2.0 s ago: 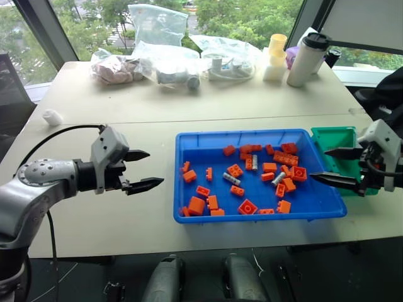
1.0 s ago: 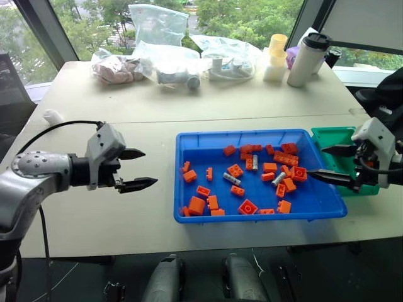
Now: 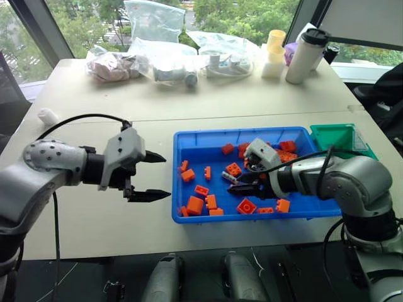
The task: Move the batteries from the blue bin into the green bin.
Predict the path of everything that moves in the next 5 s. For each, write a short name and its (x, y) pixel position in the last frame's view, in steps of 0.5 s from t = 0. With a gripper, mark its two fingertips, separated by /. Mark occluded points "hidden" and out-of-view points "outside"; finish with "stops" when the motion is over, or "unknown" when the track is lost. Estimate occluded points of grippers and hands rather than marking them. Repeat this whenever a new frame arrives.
silver battery: (230, 178) (231, 173) (232, 174) (271, 152) (311, 130) (358, 137) (344, 159) (343, 162) stops
silver battery: hidden hidden hidden hidden hidden (254, 161) (254, 161) (253, 161) (253, 161) (262, 151) (271, 141)
small orange brick: (237, 190) (237, 190) (237, 190) (240, 193) (243, 196) stops
left gripper: (167, 160)/(171, 194) (168, 160)/(173, 192) (171, 161)/(177, 194) (181, 149)/(189, 181) (192, 137)/(200, 169) (206, 130)/(213, 160) (207, 137)/(212, 167) (199, 138)/(205, 169) (189, 143)/(193, 176) (193, 143)/(197, 176) (197, 144)/(201, 176)
right gripper: (236, 179)/(227, 190) (237, 172)/(227, 187) (230, 169)/(221, 182) (266, 144)/(258, 154) (302, 120)/(295, 125) (352, 128)/(346, 131) (353, 139)/(344, 142) (309, 110)/(288, 125) (264, 142)/(259, 166) (269, 136)/(263, 157) (273, 130)/(267, 148)

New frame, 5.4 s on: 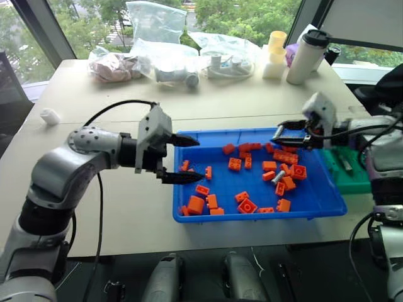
silver battery: (278, 133) (341, 133) (339, 153) hidden (338, 158) (338, 158) (338, 158) hidden (338, 158) stops
silver battery: (278, 177) (278, 177) (276, 177) (278, 177) (279, 177) (279, 176) (272, 174) (277, 165) (271, 170) (287, 158) (318, 133)
orange brick: (269, 166) (269, 166) (267, 165) (269, 166) (269, 166) (266, 166) (257, 164) stops
small orange brick: (268, 176) (268, 176) (267, 176) (268, 176) (269, 176) (269, 176) (259, 180) stops
small orange brick: (280, 189) (279, 188) (278, 188) (280, 189) (281, 188) (281, 190) (289, 191) (290, 191) stops
orange brick: (288, 183) (288, 183) (286, 182) (288, 183) (288, 183) (289, 183) (293, 185) (294, 185) stops
left gripper: (200, 144)/(205, 176) (217, 129)/(223, 159) (214, 133)/(220, 164) (209, 144)/(212, 176) (208, 149)/(212, 182) (209, 149)/(213, 182) (210, 149)/(214, 181) (209, 148)/(214, 181) (210, 147)/(215, 179) (213, 143)/(218, 175) (218, 137)/(224, 169)
right gripper: (277, 125)/(270, 140) (344, 128)/(327, 137) (346, 124)/(323, 138) (299, 164)/(286, 185) (286, 173)/(274, 193) (282, 170)/(269, 188) (279, 173)/(272, 181) (285, 165)/(279, 170) (280, 170)/(274, 176) (295, 159)/(289, 165) (325, 137)/(317, 142)

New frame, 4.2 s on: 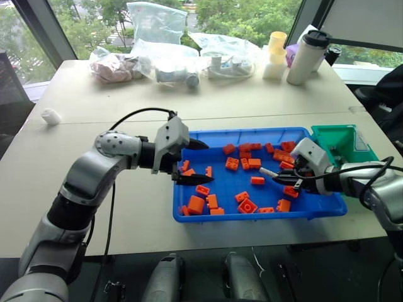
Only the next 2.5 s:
silver battery: (269, 172) (299, 148) (330, 124) (355, 137) (343, 149) (339, 152)
left gripper: (210, 147)/(215, 179) (215, 141)/(220, 173) (220, 135)/(226, 167) (233, 127)/(240, 159) (224, 122)/(231, 154) (191, 123)/(200, 153)
right gripper: (277, 172)/(272, 178) (307, 150)/(300, 156) (336, 128)/(329, 133) (363, 139)/(353, 143) (362, 138)/(342, 144) (349, 126)/(325, 137)

